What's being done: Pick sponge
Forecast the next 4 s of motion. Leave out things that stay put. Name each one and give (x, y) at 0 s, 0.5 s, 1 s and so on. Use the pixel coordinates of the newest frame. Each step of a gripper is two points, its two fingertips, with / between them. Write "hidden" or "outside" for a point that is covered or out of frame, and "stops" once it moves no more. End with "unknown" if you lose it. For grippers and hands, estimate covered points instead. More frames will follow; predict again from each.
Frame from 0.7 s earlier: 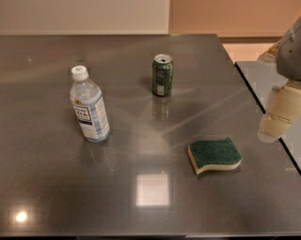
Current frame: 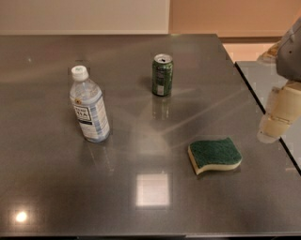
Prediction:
green and yellow sponge: (215, 156) (215, 156) (215, 156) (215, 156) (215, 156) (214, 157) (214, 157) (214, 151) (214, 136)
robot gripper: (258, 60)/(265, 140) (246, 73)/(259, 151) (232, 89)/(250, 165) (224, 102)/(244, 176) (219, 115)/(236, 177) (215, 127)/(227, 174) (212, 139)/(219, 172) (212, 133)/(219, 164) (212, 120)/(221, 147)

